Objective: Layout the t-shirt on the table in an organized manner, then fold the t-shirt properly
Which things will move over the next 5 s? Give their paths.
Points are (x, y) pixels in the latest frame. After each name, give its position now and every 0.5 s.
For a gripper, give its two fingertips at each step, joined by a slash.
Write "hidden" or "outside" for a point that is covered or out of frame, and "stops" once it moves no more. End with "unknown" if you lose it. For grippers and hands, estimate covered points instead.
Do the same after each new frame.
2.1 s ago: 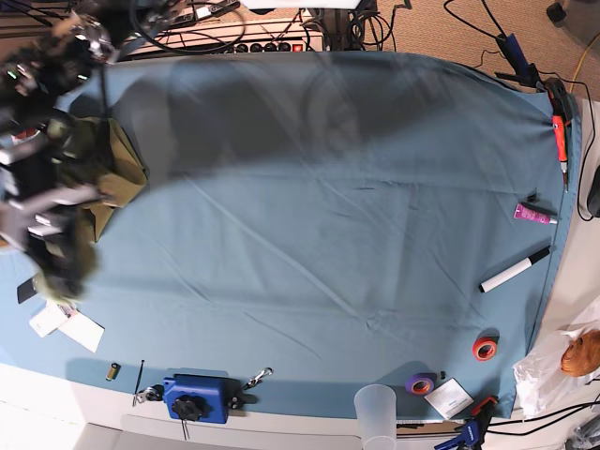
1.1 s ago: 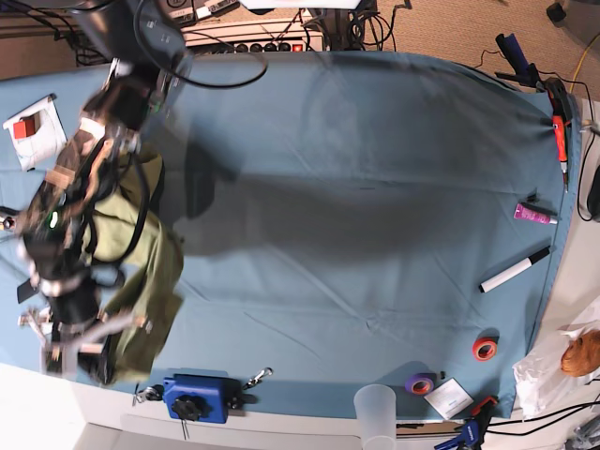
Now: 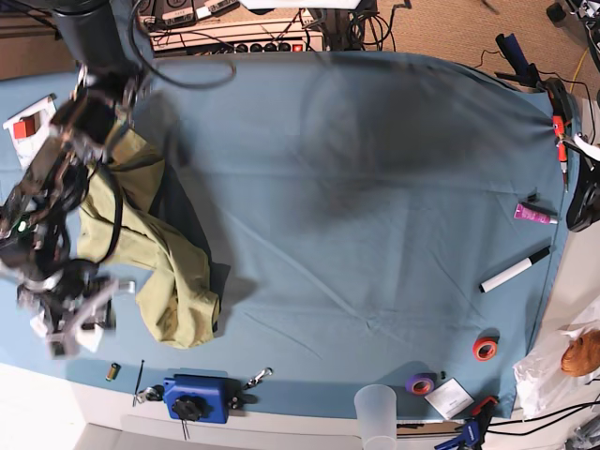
olive green t-shirt: (145, 234) (145, 234) (144, 234) (143, 234) (143, 234) (144, 236) (145, 235) (165, 238) (216, 236) (262, 225) (279, 216)
robot's right gripper: (117, 324)/(99, 327) (121, 222)/(104, 231) (105, 129)/(88, 137) (95, 134)/(77, 140) (102, 134)/(85, 139) (122, 140)/(106, 145) (138, 143)/(137, 143) (174, 154)/(173, 155) (295, 201)/(295, 202) (391, 181)/(390, 182) (395, 167)/(390, 178)

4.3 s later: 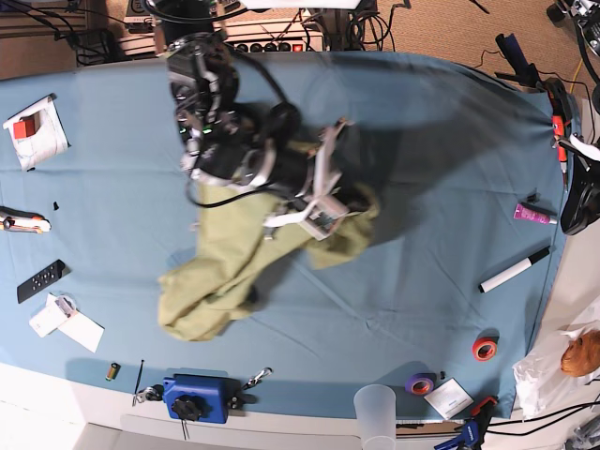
olive green t-shirt: (255, 228) (272, 220) (289, 211) (296, 208) (296, 208) (294, 208) (296, 208) (295, 208) (295, 209) (307, 214) (337, 228)
robot's left gripper: (573, 234)/(572, 234) (573, 234)/(572, 233) (581, 240)/(569, 235) (471, 245)/(459, 238) (408, 231)/(399, 223) (395, 219)/(395, 219) (434, 269)/(433, 268) (415, 263)/(396, 248) (386, 225)/(372, 210) (405, 231)/(404, 230) (456, 284)/(455, 284)
robot's right gripper: (362, 193)/(361, 194) (389, 172)/(386, 176) (356, 223)/(347, 233) (158, 247)/(147, 249) (95, 217)/(85, 218) (102, 221)/(92, 221) (102, 223)/(92, 223) (110, 209)/(101, 209) (110, 207)/(101, 207) (109, 212)/(100, 212) (138, 219)/(129, 221)

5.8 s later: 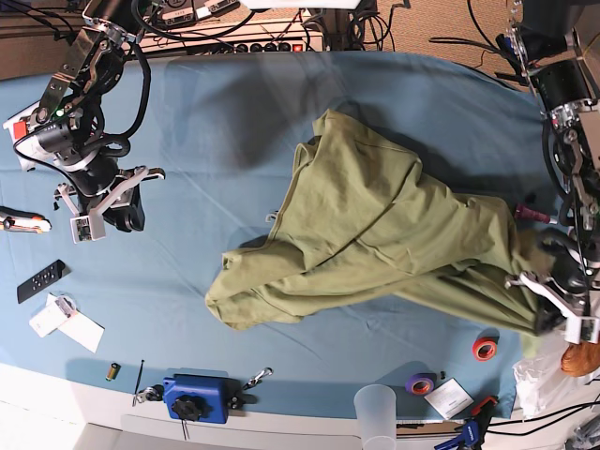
olive green t-shirt: (373, 236) (381, 244) (382, 244) (384, 245) (384, 245) (384, 245) (384, 245) (384, 245) (385, 245) (383, 244) (360, 237)
robot's left gripper: (545, 337)/(544, 337) (566, 354)/(543, 356) (519, 311)/(496, 307) (502, 256)/(478, 246) (502, 256)/(478, 246) (502, 256)/(478, 246) (502, 256)/(478, 246) (498, 257)/(475, 246) (498, 259)/(475, 248) (498, 259)/(475, 248) (495, 237)/(472, 226)
robot's right gripper: (146, 217)/(137, 219) (146, 217)/(137, 219) (150, 214)/(141, 216) (261, 167)/(253, 174) (308, 151)/(301, 159) (317, 138)/(316, 140) (274, 173)/(273, 174) (305, 141)/(292, 156) (335, 137)/(324, 151) (319, 140)/(318, 142) (246, 140)/(244, 141)

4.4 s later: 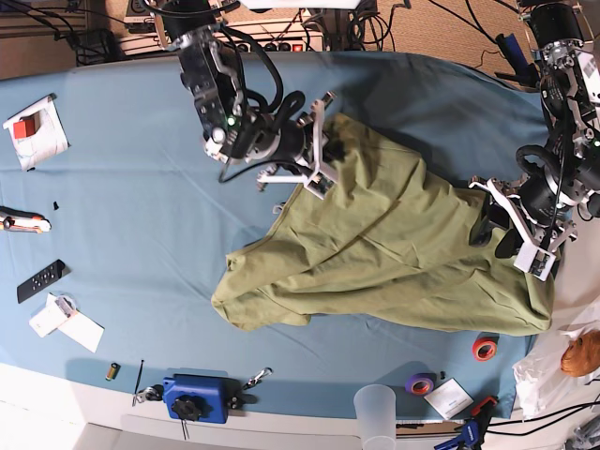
olive green t-shirt: (387, 246) (365, 238) (342, 231) (329, 227) (323, 226) (318, 229) (309, 230) (306, 230) (307, 231) stops
robot's left gripper: (498, 259)/(475, 248) (496, 244)/(473, 234) (495, 205)/(473, 195) (505, 196)/(482, 193) (487, 213)/(482, 212) (478, 293)/(477, 293) (393, 327)/(388, 325) (488, 329)/(464, 324) (474, 298)/(453, 292) (454, 272)/(435, 268) (464, 287)/(463, 287)
robot's right gripper: (329, 142)/(327, 144) (261, 144)/(259, 146) (177, 149)/(175, 150) (160, 149)/(157, 150) (157, 150)/(155, 151) (158, 152)/(156, 153) (161, 154)/(159, 155) stops

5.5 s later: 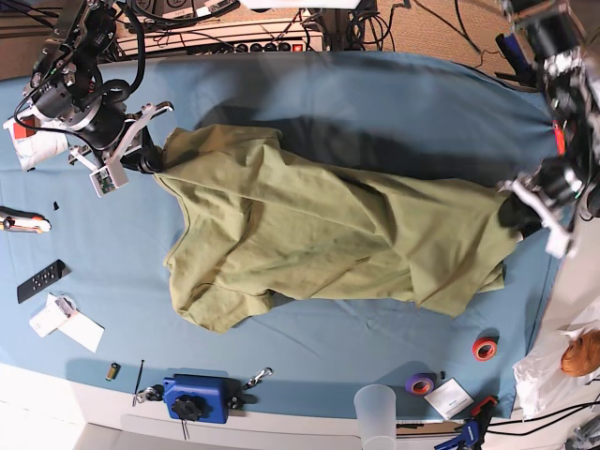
olive green t-shirt: (326, 230) (343, 205) (344, 191) (343, 188) (344, 185) (344, 185) (344, 185) (346, 185) (339, 193) (325, 208) (324, 212)
robot's left gripper: (505, 231)/(504, 231) (527, 147)/(526, 147) (537, 109)/(536, 108) (537, 108)/(537, 108) (537, 108)/(537, 108) (539, 111)/(538, 111) (539, 112)/(538, 112) (539, 112)/(538, 112) (540, 116)/(539, 116) (543, 131)/(540, 131) (564, 168)/(543, 166)
robot's right gripper: (160, 158)/(158, 159) (162, 145)/(160, 146) (161, 140)/(159, 141) (163, 124)/(161, 125) (155, 107)/(143, 115) (99, 214)/(86, 218) (167, 257)/(157, 259) (218, 257)/(208, 259) (170, 297)/(169, 297) (130, 300)/(129, 300) (146, 282)/(140, 282)

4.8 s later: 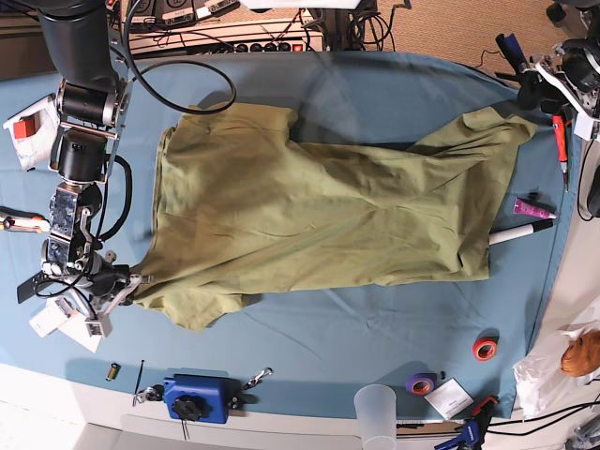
olive green t-shirt: (324, 212) (324, 212) (324, 212) (324, 212) (336, 220) (345, 229) (349, 234) stops
robot's left gripper: (546, 115)/(526, 112) (547, 239)/(524, 235) (496, 280)/(475, 277) (471, 269)/(469, 269) (499, 334)/(498, 334) (523, 360)/(522, 360) (515, 363)/(498, 365) (537, 339)/(528, 340) (573, 247)/(566, 247) outside outside
robot's right gripper: (134, 291)/(133, 292) (149, 280)/(144, 280) (147, 288)/(141, 288) (145, 290)/(140, 291) (147, 288)/(141, 288) (147, 292)/(142, 293) (147, 292)/(141, 293) (138, 296)/(132, 297) (140, 222)/(134, 223) (149, 131)/(144, 133) (198, 103)/(184, 109)

